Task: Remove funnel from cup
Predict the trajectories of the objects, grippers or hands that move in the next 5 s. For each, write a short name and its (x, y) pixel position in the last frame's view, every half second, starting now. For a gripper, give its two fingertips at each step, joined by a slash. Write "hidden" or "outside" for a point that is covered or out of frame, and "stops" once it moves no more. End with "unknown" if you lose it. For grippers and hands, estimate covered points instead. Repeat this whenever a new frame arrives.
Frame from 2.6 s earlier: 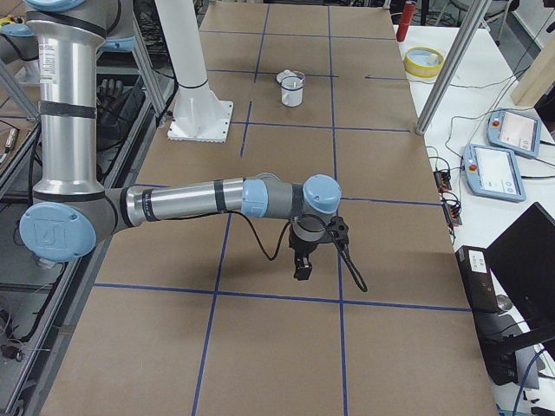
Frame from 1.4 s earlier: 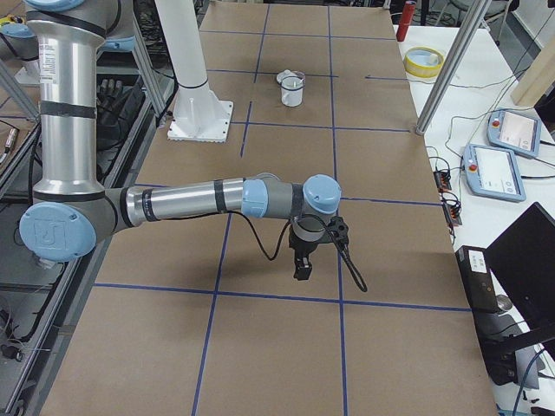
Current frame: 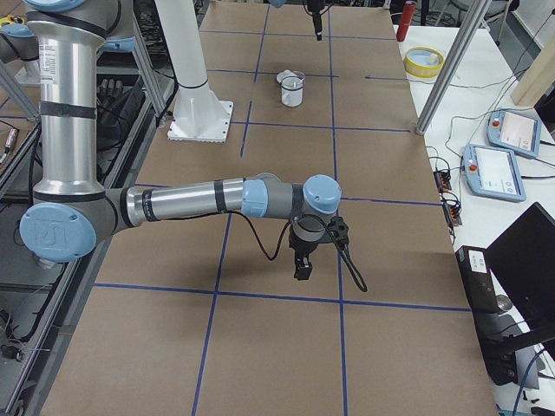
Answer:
clear glass funnel: (294, 81) (294, 81) (294, 81) (293, 81) (295, 80) (314, 75) (334, 71) (352, 69) (362, 83) (367, 89) (367, 90)
robot's left gripper: (312, 46)/(314, 52) (292, 72)/(297, 80) (291, 83)/(297, 93) (292, 90)/(294, 95) (291, 87)/(291, 87) (299, 65)/(299, 65) (332, 56)/(332, 56) (361, 64)/(362, 64) (373, 80)/(374, 80) (371, 85)/(373, 84) (364, 77)/(375, 73)

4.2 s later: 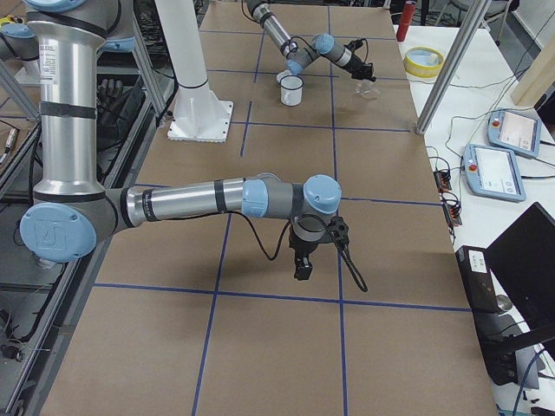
robot's left gripper: (372, 84)/(373, 83) (368, 84)/(376, 81) (356, 71)/(366, 70) (336, 41)/(338, 47) (319, 40)/(316, 48) (300, 56)/(297, 65) (290, 66)/(287, 74) (288, 69)/(286, 76) stops

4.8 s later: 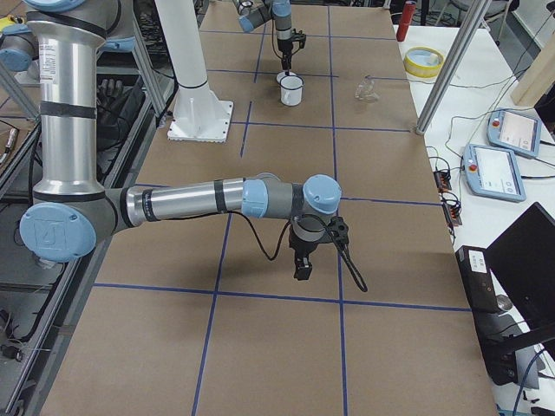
white lid with knob: (287, 77) (287, 77) (287, 77) (286, 68) (285, 56) (289, 63) (293, 73) (294, 77) stops
robot's left gripper: (288, 73)/(286, 79) (288, 73)/(287, 79) (288, 74)/(287, 78) (288, 69)/(287, 72) (287, 51)/(286, 54) (291, 61)/(290, 65) (295, 71)/(295, 75) (296, 73)/(295, 77) (295, 74)/(294, 78) stops

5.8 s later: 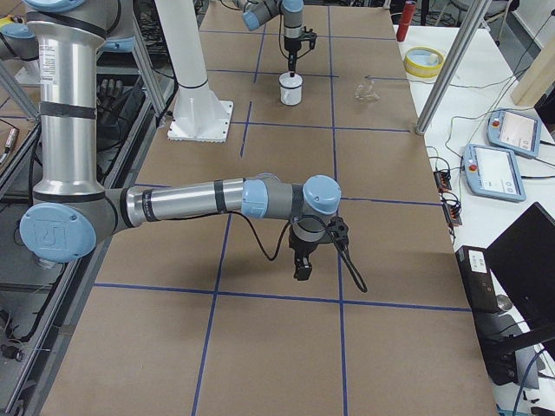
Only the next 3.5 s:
robot's left gripper: (292, 76)/(291, 80) (292, 72)/(290, 81) (302, 60)/(298, 70) (324, 23)/(318, 32) outside/(321, 6) outside outside outside

